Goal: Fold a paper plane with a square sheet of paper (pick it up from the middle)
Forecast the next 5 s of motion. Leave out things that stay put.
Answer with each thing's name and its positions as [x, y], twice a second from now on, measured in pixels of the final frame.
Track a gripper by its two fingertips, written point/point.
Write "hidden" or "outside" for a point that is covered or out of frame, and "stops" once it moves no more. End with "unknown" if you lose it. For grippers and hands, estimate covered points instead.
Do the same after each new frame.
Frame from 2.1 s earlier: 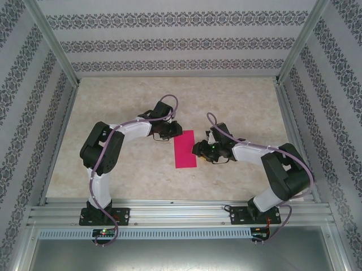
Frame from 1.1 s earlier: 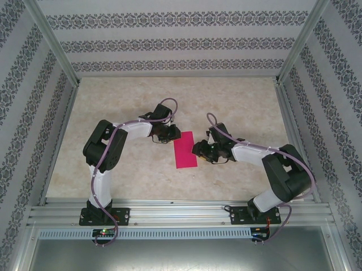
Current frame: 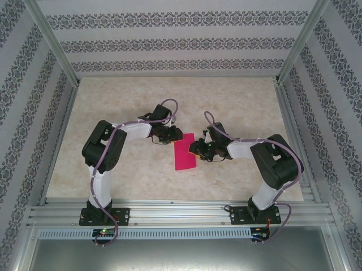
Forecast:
robot's left gripper: [178, 140]/[182, 139] [174, 137]/[180, 137] [175, 148]/[182, 150] [183, 164]/[189, 171] [187, 165]/[192, 173] [189, 166]/[189, 166] [186, 165]/[192, 173] [189, 164]/[190, 165] [187, 163]/[187, 163] [183, 163]/[183, 163] [181, 162]/[181, 162]
robot's right gripper: [189, 151]/[192, 154] [189, 150]/[190, 151] [187, 151]/[188, 151] [187, 152]/[188, 152] [188, 152]/[188, 153] [189, 152]/[190, 153] [189, 151]/[190, 152] [189, 151]/[190, 152] [189, 149]/[192, 152] [187, 141]/[189, 142] [184, 146]/[185, 147]

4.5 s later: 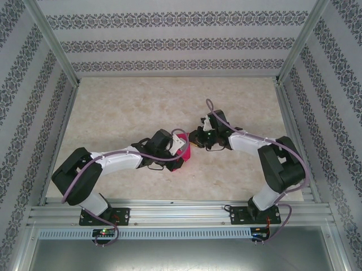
robot's left gripper: [183, 163]/[183, 163] [181, 162]/[181, 162] [175, 156]/[175, 156] [176, 160]/[176, 160] [174, 159]/[174, 159] [173, 159]/[174, 160] [174, 158]/[174, 158] [173, 158]/[174, 158] [173, 160]/[174, 160] [175, 159]/[175, 159] [178, 157]/[178, 157]
robot's right gripper: [188, 141]/[189, 142] [184, 146]/[185, 147] [185, 146]/[185, 147] [185, 146]/[185, 147] [184, 147]/[185, 147] [184, 147]/[185, 147] [184, 147]/[185, 147] [184, 147]/[185, 147] [184, 147]/[185, 147] [192, 141]/[193, 141] [185, 159]/[185, 160]

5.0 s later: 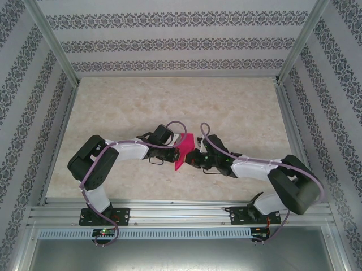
robot's right gripper: [185, 160]/[185, 160] [177, 165]/[177, 165] [177, 164]/[177, 164] [176, 167]/[176, 167] [177, 168]/[177, 168] [179, 165]/[179, 165] [179, 164]/[179, 164] [183, 158]/[183, 158] [186, 153]/[186, 154] [189, 154]/[189, 154] [192, 146]/[192, 146]

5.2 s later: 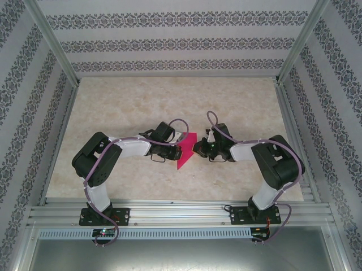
robot's right gripper: [192, 150]/[193, 150] [193, 146]/[193, 146] [194, 148]/[194, 148] [191, 144]/[191, 144] [190, 146]/[191, 146] [190, 146]/[191, 146] [191, 146]/[191, 146] [180, 163]/[180, 163] [179, 164]/[179, 164] [178, 166]/[178, 166] [183, 158]/[183, 158]

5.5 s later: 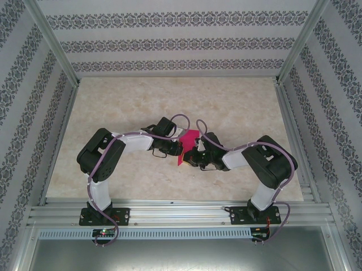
robot's left gripper: [181, 153]/[181, 153] [181, 152]/[181, 153] [181, 152]/[181, 153] [181, 152]/[181, 153] [181, 152]/[181, 153] [181, 152]/[182, 153] [175, 145]/[179, 146] [179, 155]/[180, 155] [179, 150]/[180, 150] stops
robot's right gripper: [183, 159]/[183, 159] [187, 153]/[187, 153] [190, 149]/[190, 150] [193, 147]/[193, 147] [195, 145]/[196, 145] [193, 141]/[193, 141] [190, 146]/[191, 146] [192, 141]/[194, 143] [195, 149]/[199, 152] [191, 146]/[195, 150] [190, 143]/[194, 147]

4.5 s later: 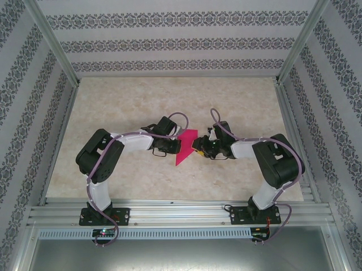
red folded paper: [186, 144] [185, 144] [185, 143] [185, 143] [184, 143] [184, 143] [184, 143] [183, 143] [181, 148] [180, 152] [180, 152]
robot's left gripper: [178, 150]/[179, 150] [178, 150]/[179, 150] [178, 149]/[178, 149] [178, 149]/[178, 149] [176, 150]/[177, 150] [176, 150]/[177, 150] [175, 149]/[176, 149] [173, 143]/[176, 143] [167, 148]/[172, 149] [163, 152]/[168, 153] [168, 159]/[174, 162]
robot's right gripper: [192, 147]/[196, 150] [190, 143]/[194, 147] [193, 145]/[199, 149] [190, 142]/[195, 147] [190, 142]/[195, 148] [189, 142]/[194, 147] [187, 141]/[191, 146] [184, 146]/[186, 148] [184, 150]/[184, 150] [179, 155]/[181, 157] [178, 150]/[182, 153]

